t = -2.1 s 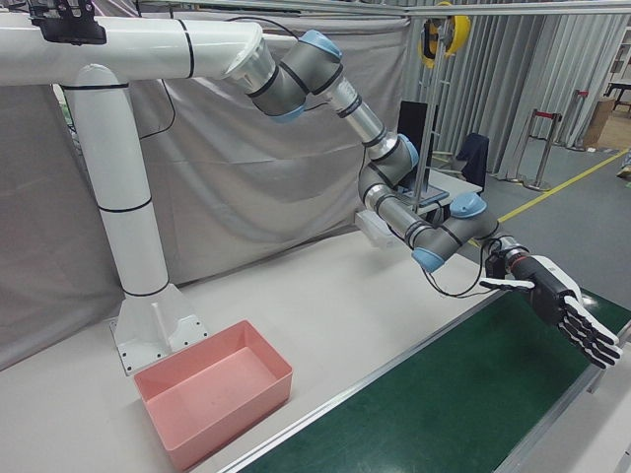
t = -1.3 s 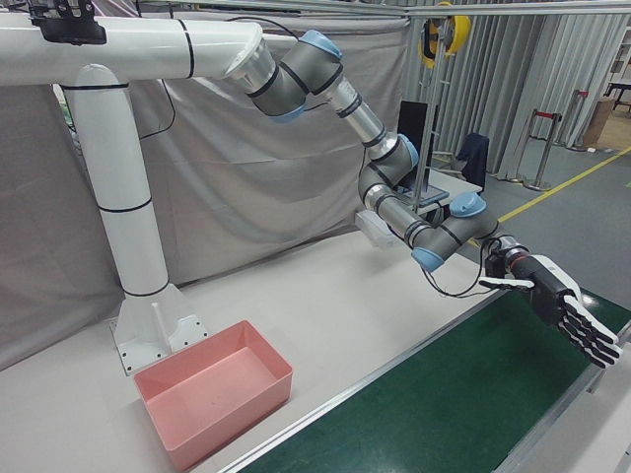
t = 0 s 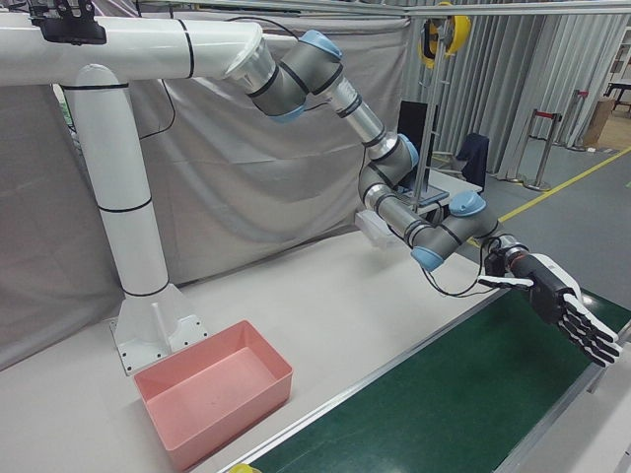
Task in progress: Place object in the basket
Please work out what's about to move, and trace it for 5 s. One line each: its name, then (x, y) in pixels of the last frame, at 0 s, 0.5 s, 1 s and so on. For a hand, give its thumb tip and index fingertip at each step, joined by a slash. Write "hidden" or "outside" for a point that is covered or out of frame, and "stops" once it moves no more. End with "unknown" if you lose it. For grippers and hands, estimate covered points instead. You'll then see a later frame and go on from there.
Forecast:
yellow-capped iced tea bottle: (246, 471) (262, 471) (278, 471) (294, 471) (310, 471) (325, 465) (339, 456) (351, 446) (362, 437) (373, 429) (384, 422)
five-fingered robot hand: (478, 279)/(620, 351) (479, 279)/(621, 351) (479, 279)/(621, 351) (479, 279)/(621, 351) (479, 279)/(620, 351) (475, 279)/(617, 351) (458, 288)/(592, 368) (424, 309)/(539, 407) (396, 317)/(505, 425) (379, 322)/(491, 435) (372, 332)/(492, 447)

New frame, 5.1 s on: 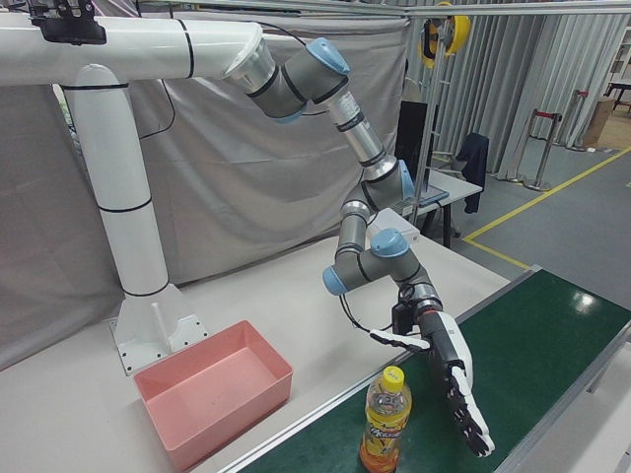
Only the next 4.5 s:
yellow-capped iced tea bottle: (385, 421) (395, 414) (402, 399) (388, 371) (353, 329) (317, 317) (280, 306) (266, 308) (253, 310) (221, 353)
five-fingered robot hand: (371, 333)/(492, 448) (356, 341)/(479, 464) (370, 365)/(439, 426) (362, 355)/(401, 379) (329, 305)/(364, 324) (294, 294)/(322, 315) (259, 285)/(280, 308) (245, 289)/(262, 312) (234, 293)/(245, 317) (232, 280)/(241, 342)

